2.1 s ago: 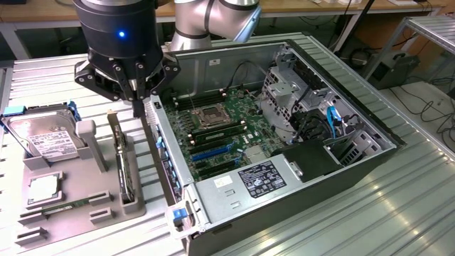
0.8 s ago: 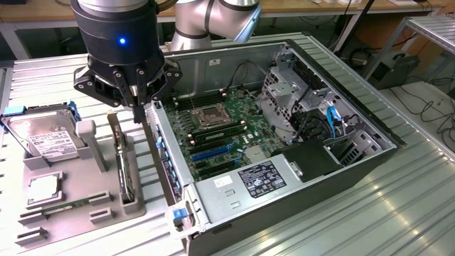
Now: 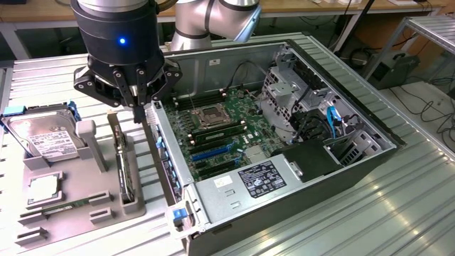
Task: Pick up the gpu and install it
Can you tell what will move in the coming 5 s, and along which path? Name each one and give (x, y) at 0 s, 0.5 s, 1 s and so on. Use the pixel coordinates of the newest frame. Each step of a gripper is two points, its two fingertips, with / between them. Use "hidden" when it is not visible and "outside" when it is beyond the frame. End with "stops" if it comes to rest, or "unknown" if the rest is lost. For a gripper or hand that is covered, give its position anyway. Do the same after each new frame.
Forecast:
gripper: (141, 118)/(141, 118) (142, 118)/(140, 118) (151, 116)/(131, 120) (152, 116)/(129, 120) (151, 117)/(128, 120) (149, 117)/(127, 121) (148, 118)/(125, 122) (147, 119)/(124, 122) stops

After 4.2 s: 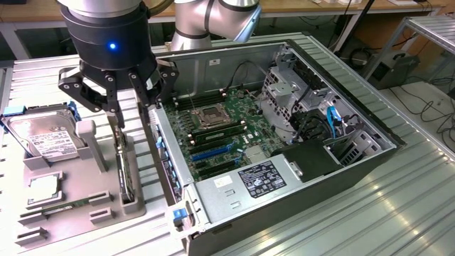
gripper: (146, 119)/(123, 123) (145, 120)/(122, 124) (144, 121)/(121, 125) (143, 122)/(121, 126) (142, 122)/(120, 126) (140, 123)/(117, 127) (138, 124)/(115, 128) (138, 125)/(115, 129) (135, 126)/(112, 130) (131, 128)/(108, 132) (127, 129)/(104, 134)

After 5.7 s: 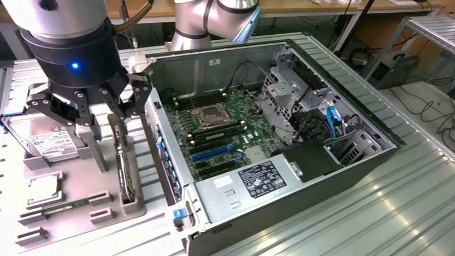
gripper: (124, 131)/(100, 136) (121, 133)/(98, 137) (118, 134)/(95, 138) (116, 135)/(93, 139) (114, 136)/(90, 141) (111, 138)/(88, 142) (110, 139)/(86, 143) (107, 140)/(84, 145) (105, 142)/(81, 146) (103, 143)/(79, 148) (101, 145)/(77, 149)

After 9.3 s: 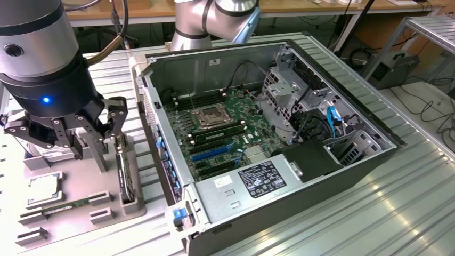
gripper: (105, 150)/(82, 155) (106, 150)/(83, 154) (108, 150)/(85, 154) (109, 150)/(86, 154) (109, 150)/(86, 154) (109, 150)/(87, 155) (110, 150)/(87, 155) (110, 150)/(88, 155) (111, 151)/(89, 155) (114, 150)/(92, 155) (116, 150)/(94, 155)

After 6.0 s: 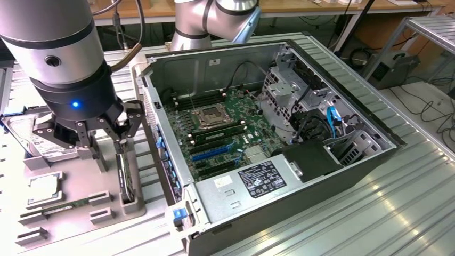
gripper: (120, 150)/(98, 154) (120, 151)/(99, 155) (121, 151)/(101, 155) (122, 152)/(101, 156) (123, 153)/(102, 157) (123, 154)/(103, 158) (123, 155)/(103, 159) stops

